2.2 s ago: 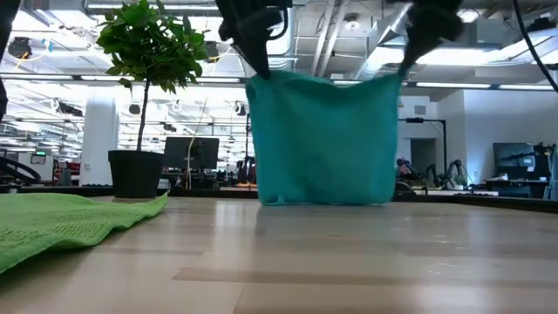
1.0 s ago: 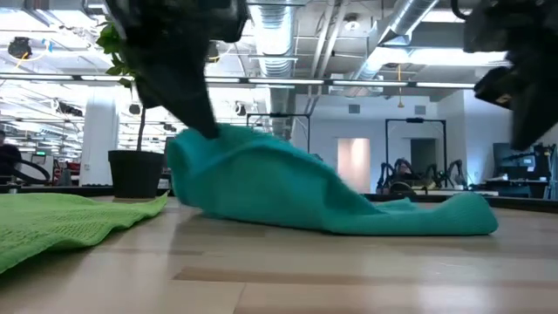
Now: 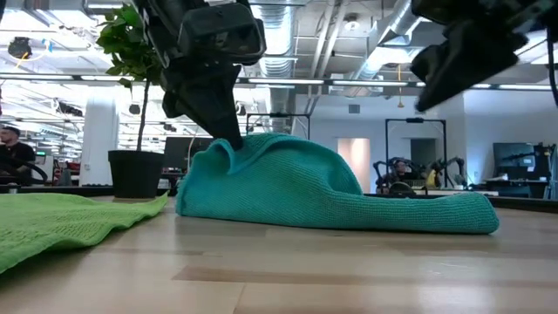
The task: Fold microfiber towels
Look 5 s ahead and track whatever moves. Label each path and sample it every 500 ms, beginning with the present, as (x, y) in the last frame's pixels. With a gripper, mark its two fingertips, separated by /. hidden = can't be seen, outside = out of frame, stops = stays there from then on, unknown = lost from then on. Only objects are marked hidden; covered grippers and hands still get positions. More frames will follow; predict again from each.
teal microfiber towel: (305, 190) (310, 188) (313, 183) (315, 181) (312, 181) (308, 181) (311, 179) (316, 182) (315, 191) (311, 201) (311, 203)
robot's left gripper: (240, 150)/(240, 150) (256, 141)/(256, 141) (272, 129)/(272, 129) (281, 113)/(281, 113) (269, 101)/(269, 101) (256, 112)/(256, 112) (239, 119)/(239, 119) (239, 140)/(239, 140) (247, 159)/(247, 159) (245, 159)/(252, 160) (237, 158)/(241, 163)
robot's right gripper: (424, 107)/(417, 110) (385, 132)/(362, 135) (355, 176)/(335, 174) (378, 202)/(360, 202) (386, 212)/(377, 212) (383, 204)/(382, 204) (380, 179)/(380, 179) (370, 152)/(370, 151) (370, 159)/(369, 158) (370, 164)/(367, 158) (371, 132)/(368, 126)

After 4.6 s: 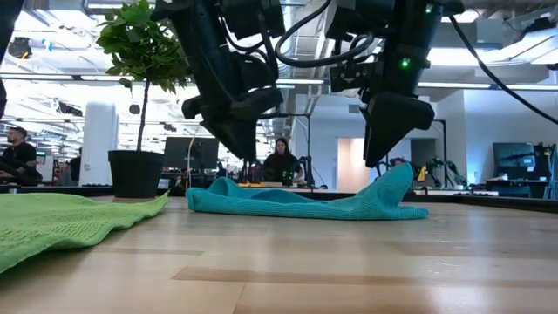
teal microfiber towel: (310, 203) (311, 203) (312, 203) (312, 203) (312, 202) (332, 201) (349, 194) (357, 190) (367, 188) (378, 194) (382, 197)
robot's left gripper: (244, 158)/(253, 160) (228, 161)/(228, 167) (223, 192)/(219, 207) (214, 197)/(211, 211) (220, 201)/(220, 202) (266, 171)/(266, 171) (319, 149)/(319, 149) (350, 129)/(350, 129) (358, 125)/(358, 125) (385, 141)/(385, 141) (386, 151)/(386, 158)
robot's right gripper: (370, 165)/(367, 157) (374, 112)/(371, 109) (402, 71)/(389, 76) (404, 72)/(391, 77) (412, 81)/(398, 86) (390, 147)/(384, 148) (395, 185)/(392, 184) (398, 196)/(396, 195) stops

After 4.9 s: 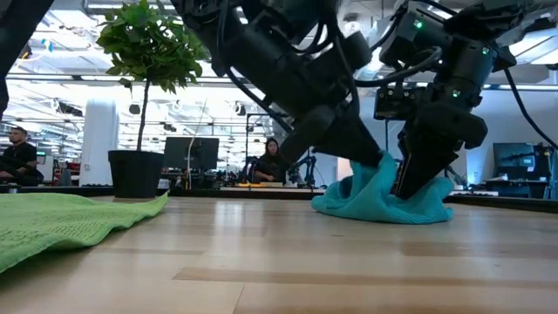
robot's left gripper: (382, 157)/(382, 161) (388, 133)/(390, 144) (345, 105)/(348, 109) (327, 83)/(331, 85) (315, 89)/(319, 91) (315, 89)/(320, 91) (315, 89)/(320, 91) (302, 119)/(307, 124) (364, 155)/(372, 157) (366, 184)/(376, 190) (371, 166)/(380, 173)
robot's right gripper: (401, 197)/(399, 196) (398, 171)/(397, 171) (423, 160)/(411, 161) (410, 178)/(400, 176) (405, 172)/(397, 170) (405, 181)/(395, 180) (400, 178)/(400, 178) (409, 169)/(409, 169) (406, 158)/(406, 158) stops

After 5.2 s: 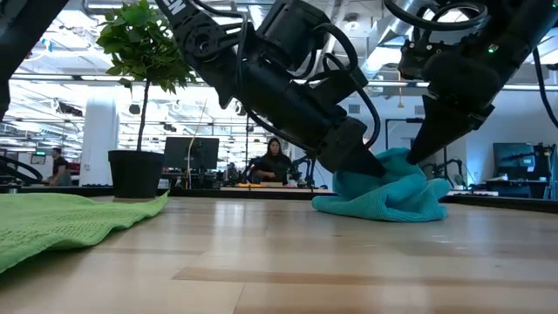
teal microfiber towel: (384, 191) (386, 194) (389, 197) (391, 195) (389, 197) (387, 198) (392, 197) (430, 185) (469, 167) hidden hidden
robot's left gripper: (375, 165)/(384, 171) (387, 166)/(396, 173) (399, 170)/(409, 177) (384, 134)/(393, 138) (362, 83)/(371, 81) (354, 83)/(364, 82) (350, 86)/(361, 84) (352, 72)/(364, 66) (351, 58)/(364, 50) (351, 56)/(365, 48) (358, 49)/(373, 38)
robot's right gripper: (410, 160)/(410, 160) (419, 167)/(420, 168) (428, 159)/(429, 162) (447, 113)/(431, 118) (470, 185)/(437, 167) (445, 219)/(416, 199) (435, 221)/(426, 214) (462, 184)/(461, 184) outside outside outside

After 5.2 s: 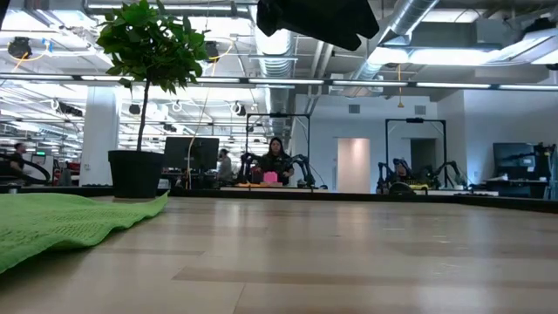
lime green microfiber towel: (39, 222) (39, 222) (39, 222) (39, 222) (39, 222) (39, 222) (39, 222) (59, 227) (179, 219) (252, 213) (255, 213)
robot's left gripper: (361, 46)/(376, 35) (361, 46)/(376, 35) (361, 46)/(375, 35) (315, 75)/(319, 66) (142, 91)/(125, 78) outside outside outside (180, 215)/(183, 224) (263, 201)/(269, 204) (249, 148)/(247, 146)
robot's right gripper: outside outside outside outside outside/(514, 30) outside/(362, 13) outside/(351, 13) stops

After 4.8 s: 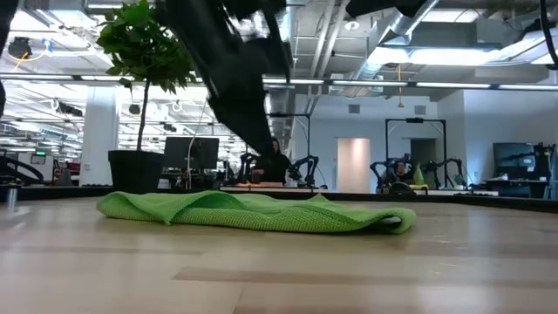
lime green microfiber towel: (255, 213) (255, 213) (255, 213) (255, 213) (250, 207) (246, 208) (241, 211) (236, 213) (241, 200) (248, 183) (255, 166)
robot's left gripper: (270, 160)/(274, 159) (214, 135)/(209, 135) (186, 204)/(185, 217) (175, 214)/(174, 229) (174, 206)/(174, 207) (184, 160)/(184, 161) (143, 203)/(142, 206) (154, 199)/(152, 208) (160, 185)/(160, 185) (195, 119)/(196, 119) (258, 68)/(258, 68)
robot's right gripper: outside/(350, 14) outside/(348, 13) outside/(344, 23) (348, 10)/(340, 35) (344, 14)/(337, 37) (333, 23)/(330, 44) (334, 22)/(330, 44) (334, 21)/(330, 43) (341, 42)/(332, 57) (325, 80)/(318, 92) (301, 136)/(293, 140)

